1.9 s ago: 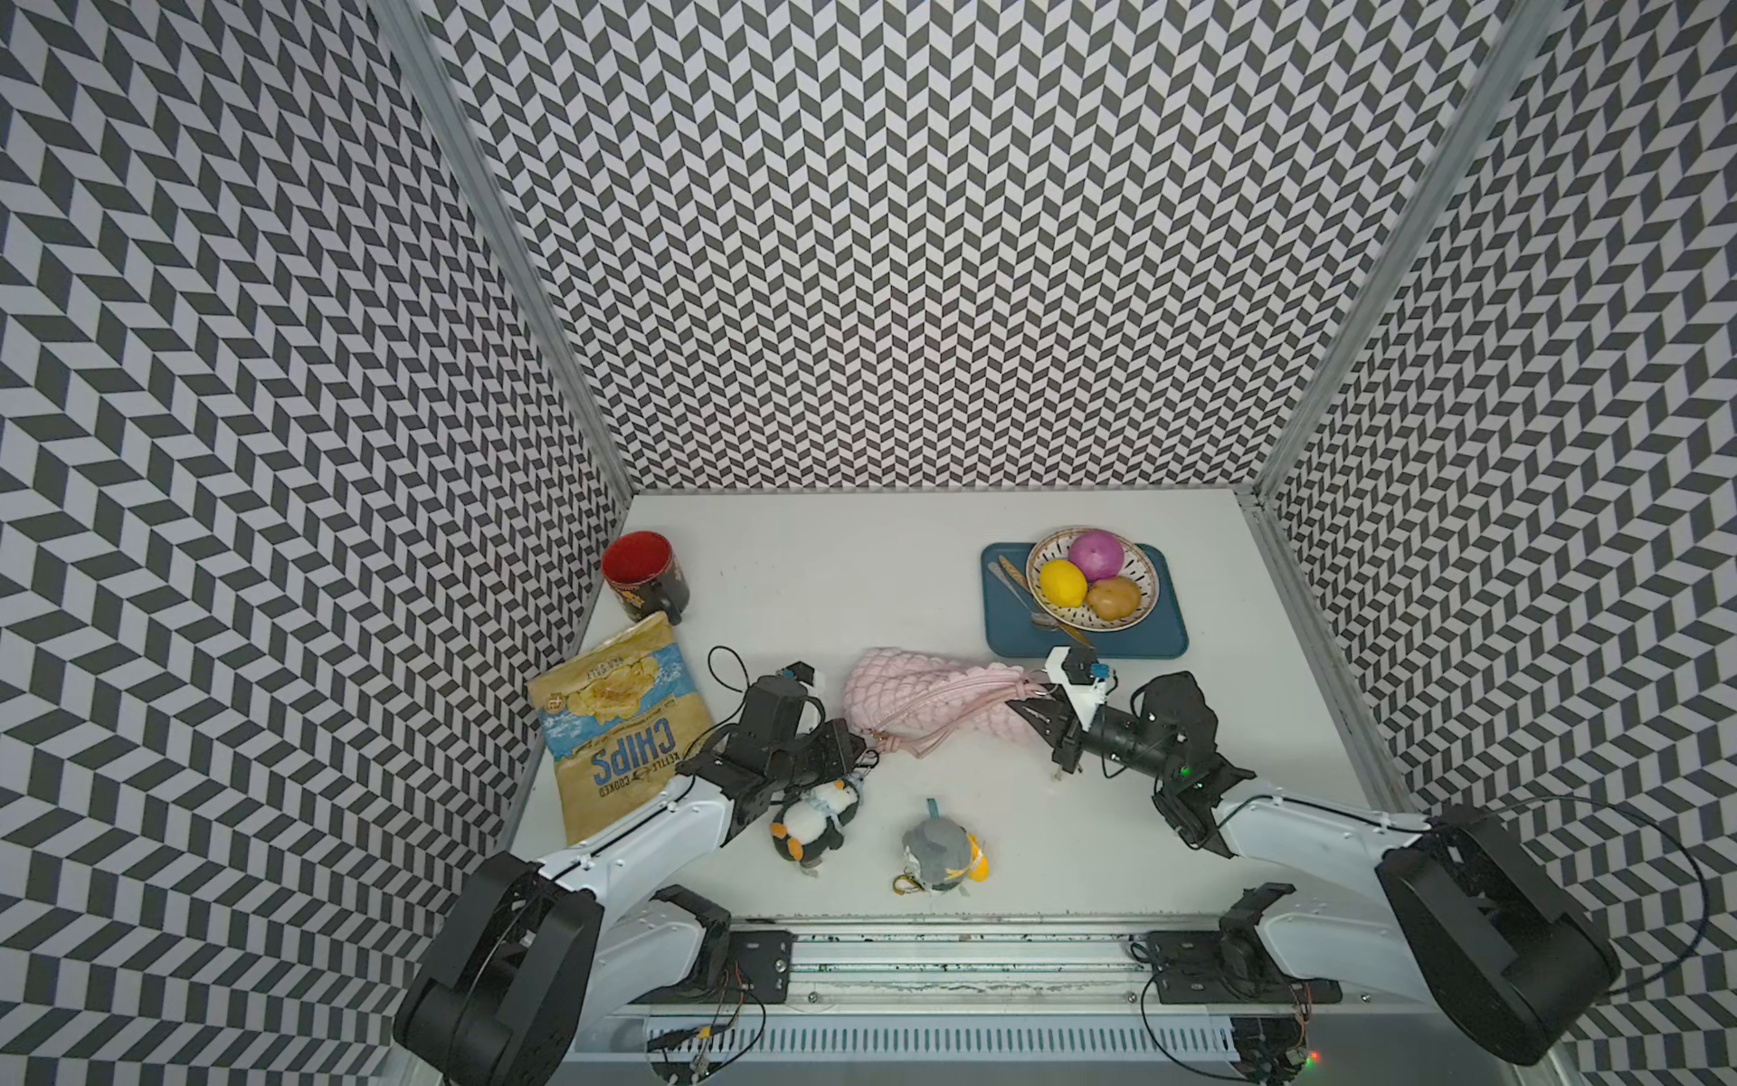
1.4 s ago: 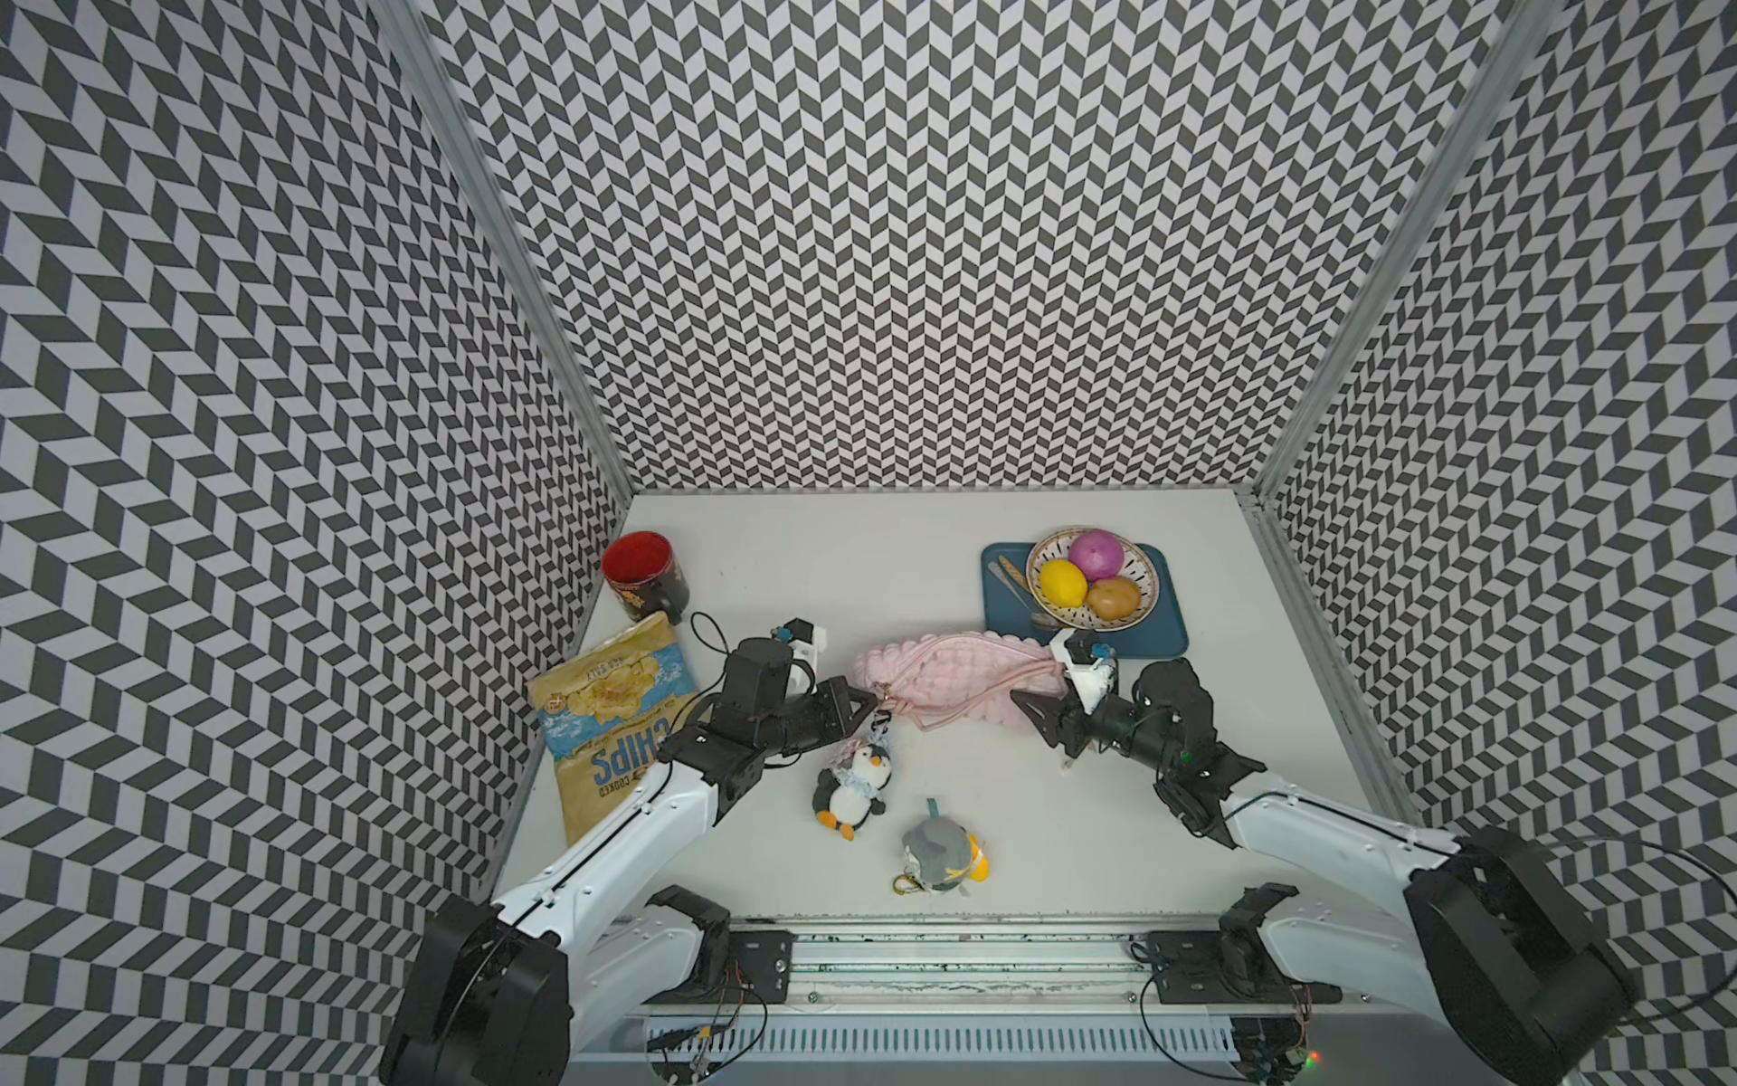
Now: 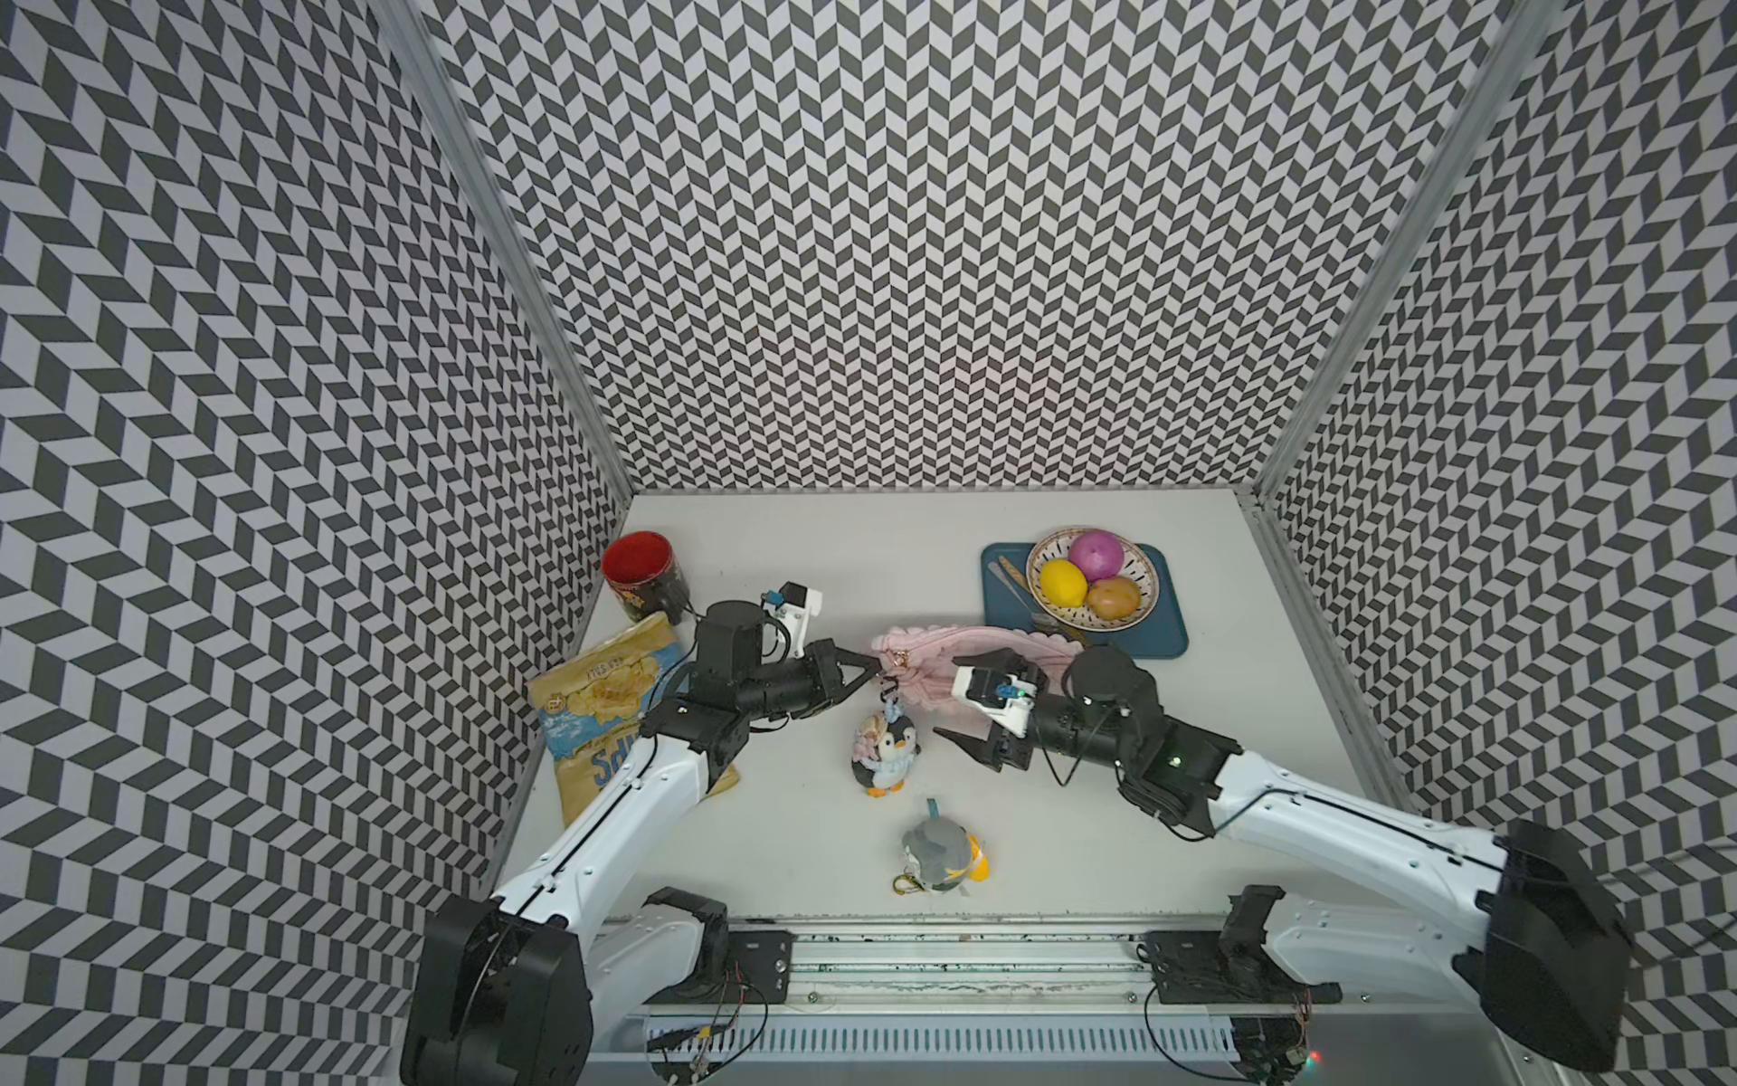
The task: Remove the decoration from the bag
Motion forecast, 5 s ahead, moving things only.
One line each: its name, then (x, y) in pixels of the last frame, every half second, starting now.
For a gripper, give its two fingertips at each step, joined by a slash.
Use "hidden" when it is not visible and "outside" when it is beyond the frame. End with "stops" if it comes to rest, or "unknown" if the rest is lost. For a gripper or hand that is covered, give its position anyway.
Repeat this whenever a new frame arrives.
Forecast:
black and white penguin charm: (885, 749) (889, 735) (892, 721) (894, 720) (895, 722) (904, 725) (912, 733) stops
robot's left gripper: (877, 666)/(878, 666) (881, 662)/(882, 661) (883, 662)/(884, 661) (883, 655)/(890, 652) (875, 641)/(899, 636) (859, 673)/(887, 694) (884, 699)/(914, 721) (885, 681)/(910, 703) (894, 683)/(919, 704) (905, 680)/(925, 696) (914, 680)/(927, 691)
robot's right gripper: (937, 727)/(956, 663) (910, 697)/(923, 643) (905, 677)/(910, 653) (905, 670)/(907, 662) (907, 669)/(909, 661) (912, 672)/(915, 664) (921, 675)/(924, 667) stops

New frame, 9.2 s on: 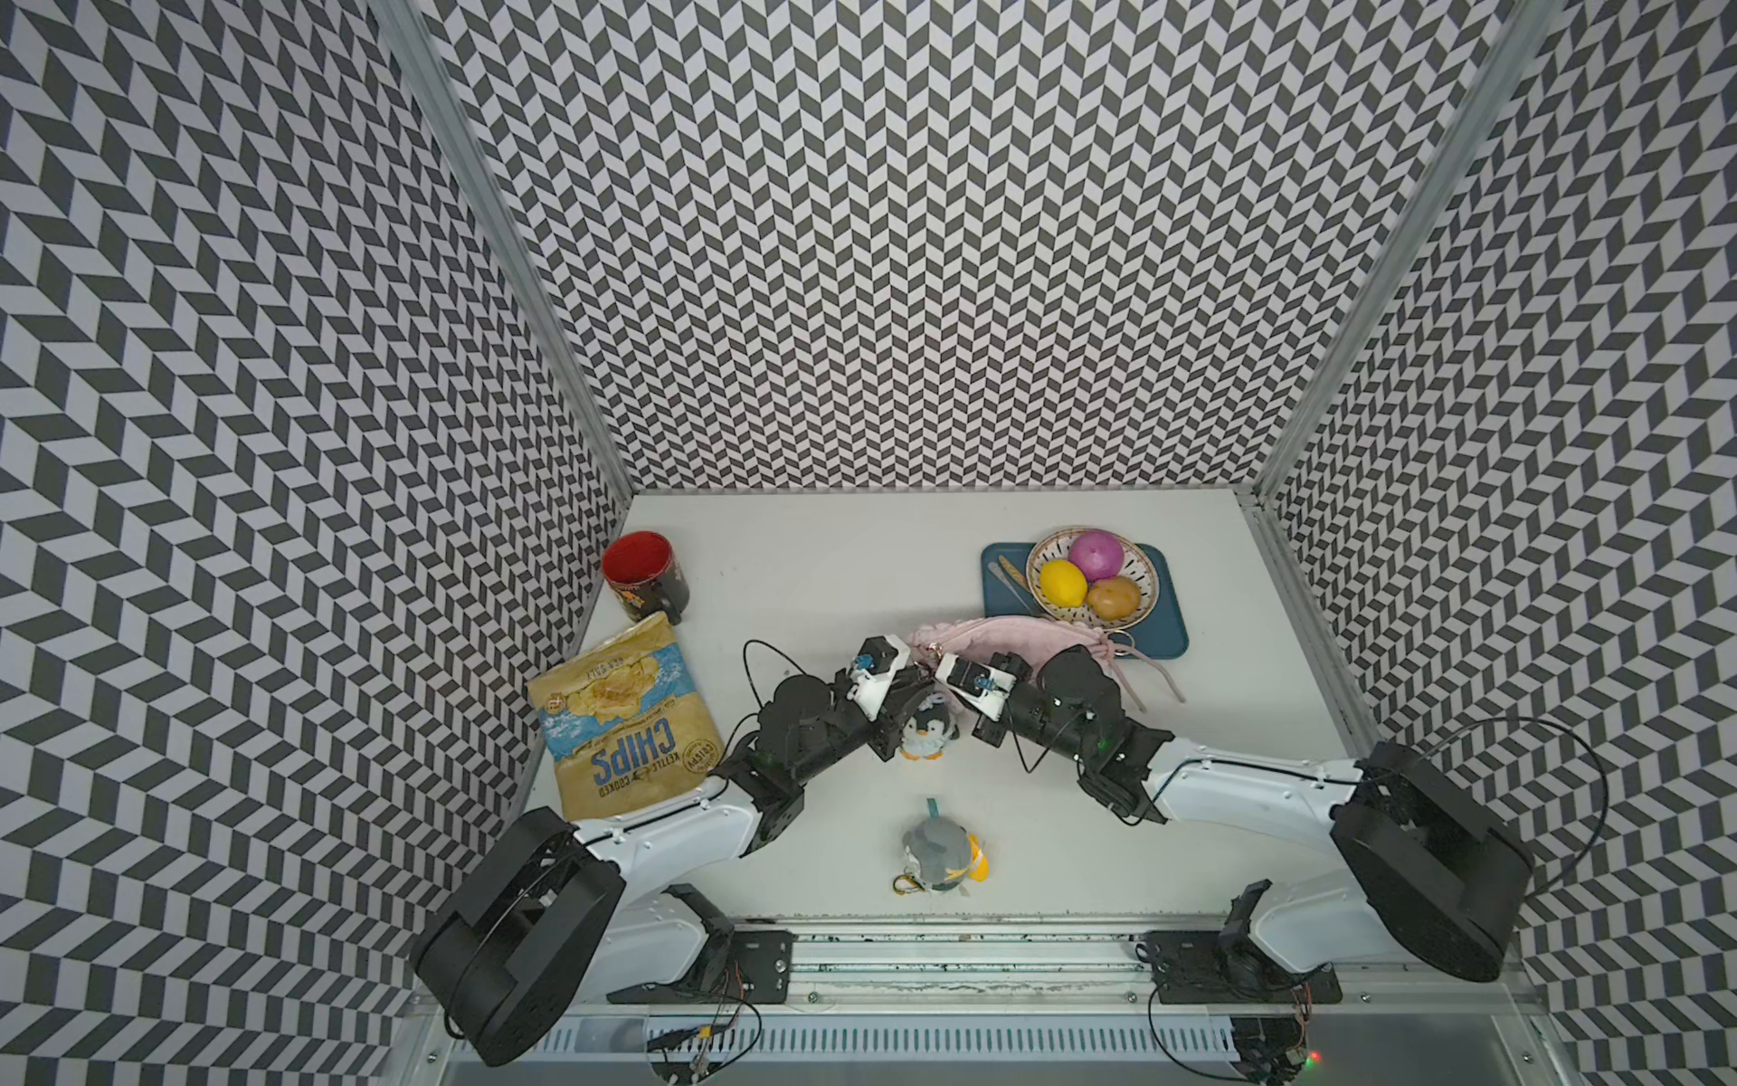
robot's left gripper: (921, 673)/(932, 685) (927, 679)/(933, 686) (927, 680)/(932, 685) (926, 678)/(930, 683) (915, 665)/(936, 688) (904, 671)/(932, 694) (903, 671)/(920, 686) (885, 662)/(910, 683) (884, 667)/(914, 693) (898, 676)/(927, 702) (888, 663)/(916, 685)

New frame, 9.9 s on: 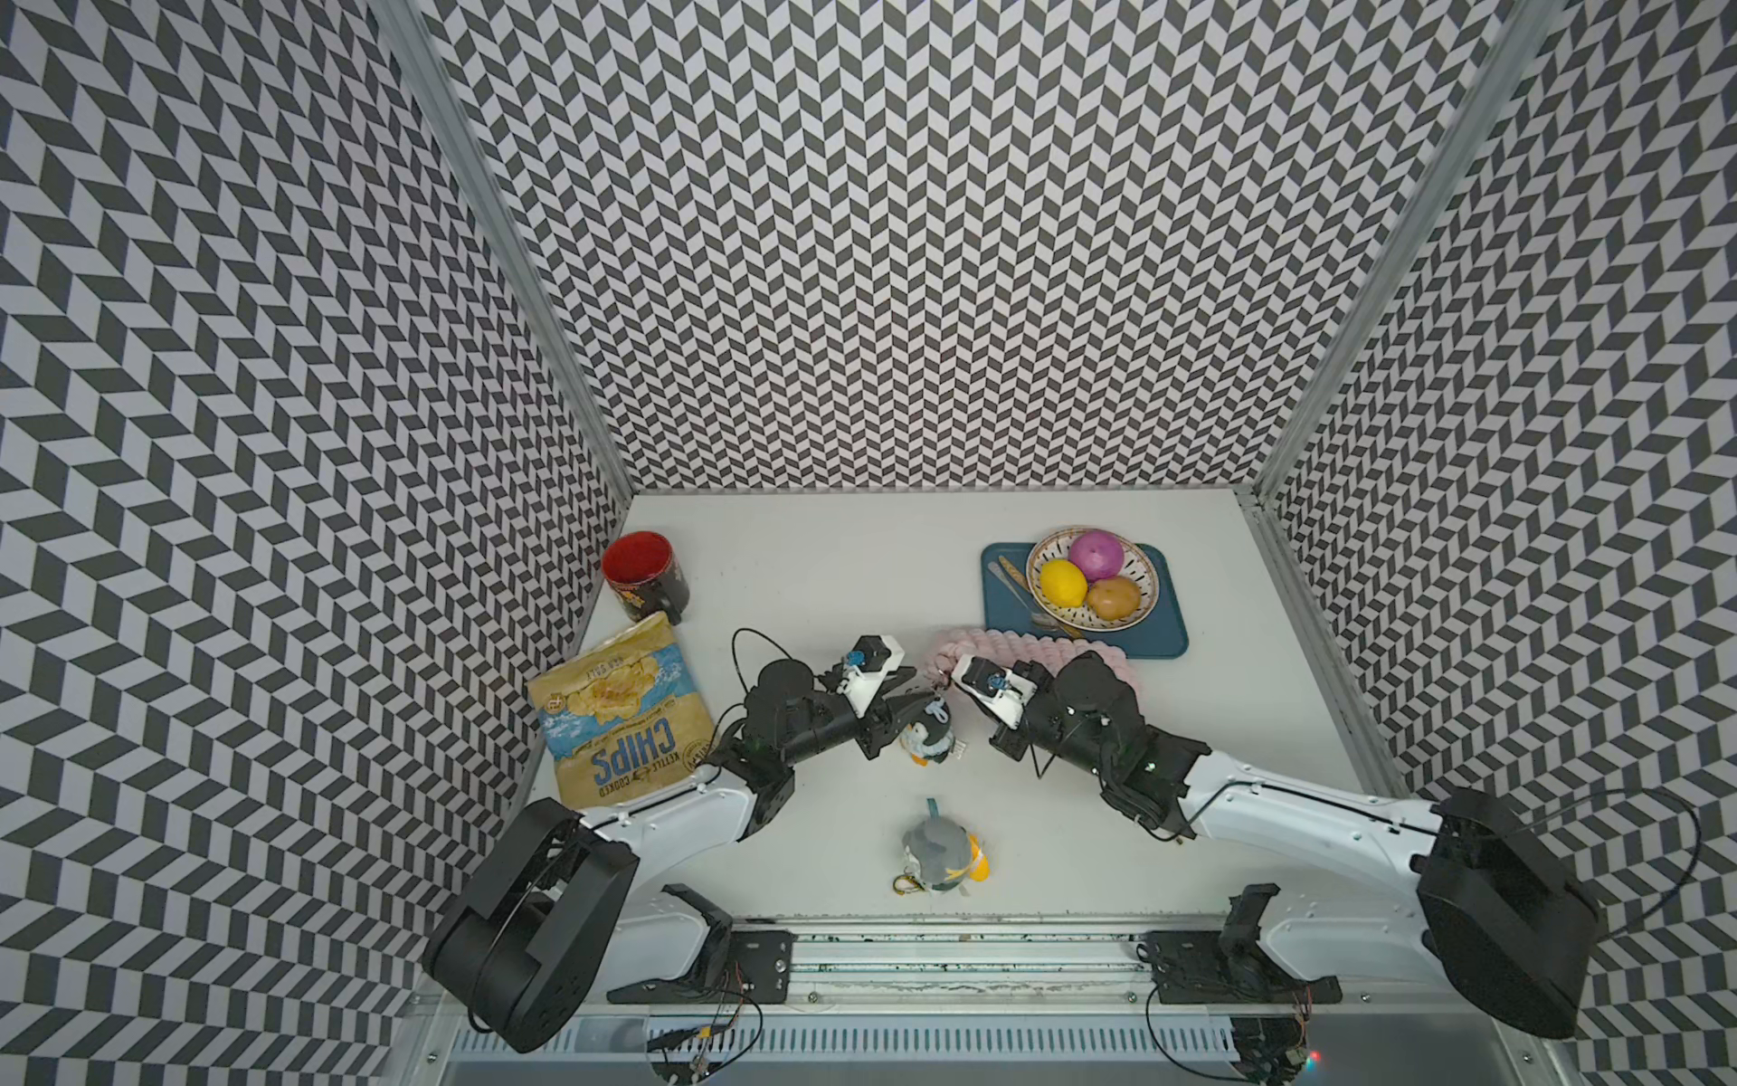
robot's left gripper: (915, 673)/(932, 696) (932, 672)/(947, 702) (940, 681)/(950, 703) (942, 680)/(951, 702) (951, 680)/(956, 693) (942, 674)/(945, 682) (928, 679)/(932, 685) (927, 675)/(934, 688) (923, 663)/(941, 698) (934, 679)/(946, 711) (943, 681)/(950, 709)

